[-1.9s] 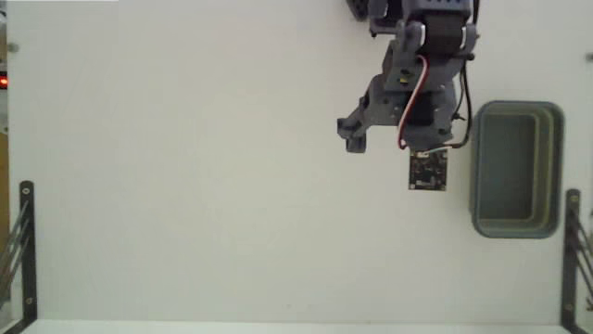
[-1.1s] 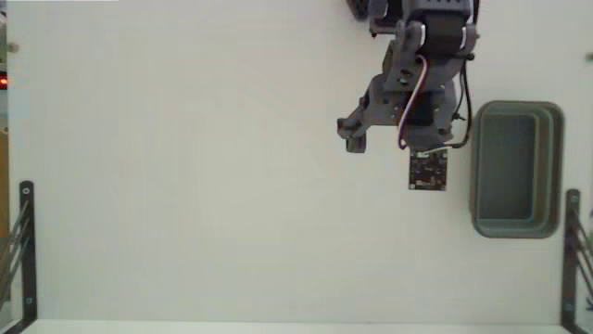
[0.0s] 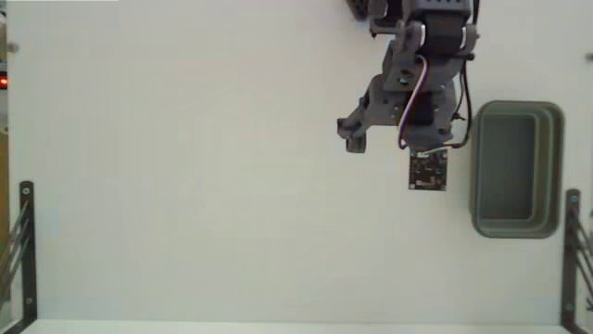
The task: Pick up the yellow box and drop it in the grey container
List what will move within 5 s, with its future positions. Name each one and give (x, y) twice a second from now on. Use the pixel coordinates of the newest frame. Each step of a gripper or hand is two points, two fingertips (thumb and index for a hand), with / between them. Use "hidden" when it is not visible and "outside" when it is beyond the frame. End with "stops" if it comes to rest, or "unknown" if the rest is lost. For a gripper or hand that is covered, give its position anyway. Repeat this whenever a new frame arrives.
yellow box: hidden hidden hidden hidden hidden (234, 63) (258, 96) (266, 90) stops
human hand: outside outside outside outside outside (269, 59)/(196, 84) (299, 78)/(214, 110) (318, 62)/(215, 101) outside outside outside

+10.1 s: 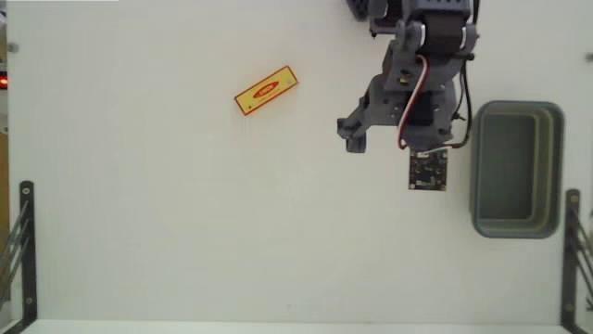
gripper: (405, 142)/(403, 65) (382, 140)/(392, 66) (353, 133)/(378, 64) (316, 116)/(360, 57) (285, 91)/(344, 46) (283, 88)/(343, 45) stops

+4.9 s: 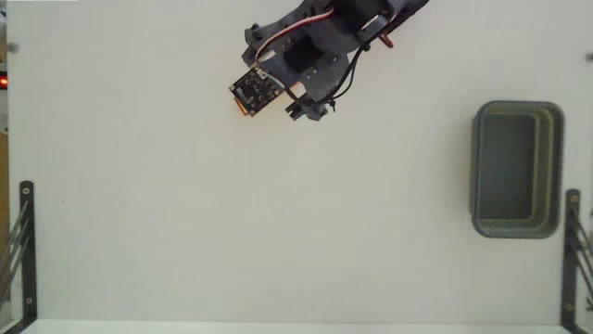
gripper: (283, 85)/(344, 42) (284, 85)/(342, 44) (286, 85)/(342, 46) (286, 85)/(341, 47) (286, 86)/(340, 49) (286, 86)/(339, 49) (286, 87)/(339, 49) (286, 87)/(337, 51) (285, 87)/(335, 53) (285, 88)/(332, 55) (284, 88)/(329, 57)

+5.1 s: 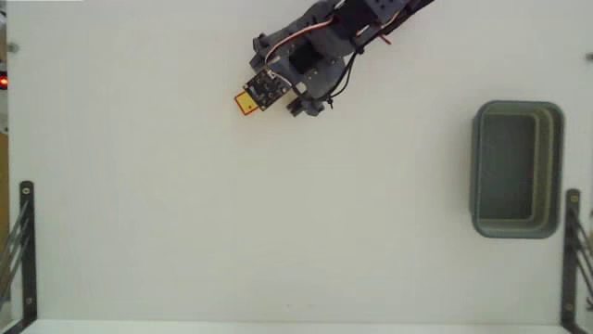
gripper: (284, 88)/(329, 57) (284, 89)/(326, 59) (284, 89)/(323, 62) (283, 90)/(321, 64) (283, 90)/(318, 66) (283, 90)/(315, 68) (282, 91)/(312, 70) (282, 91)/(309, 72) (282, 91)/(306, 74) (282, 91)/(303, 76) (282, 91)/(301, 78)

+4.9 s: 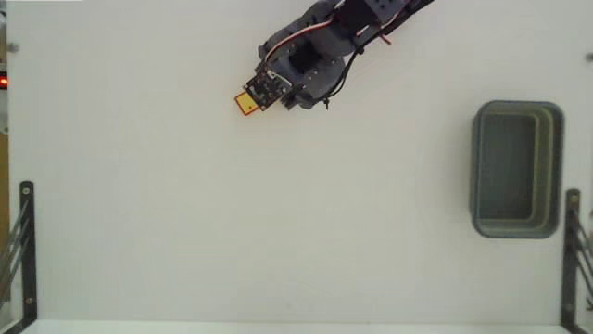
yellow box: (266, 90) (266, 92) (267, 93) (267, 93) (267, 93) (267, 93) (267, 92) (268, 91) (264, 92) (259, 94) (255, 95)
gripper: (282, 91)/(301, 78) (282, 91)/(298, 80) (282, 91)/(295, 82) (282, 91)/(295, 82) (282, 91)/(294, 82) (282, 91)/(293, 84) (282, 91)/(292, 84) (283, 90)/(293, 83) (281, 90)/(292, 82) (277, 90)/(289, 82) (272, 91)/(285, 83)

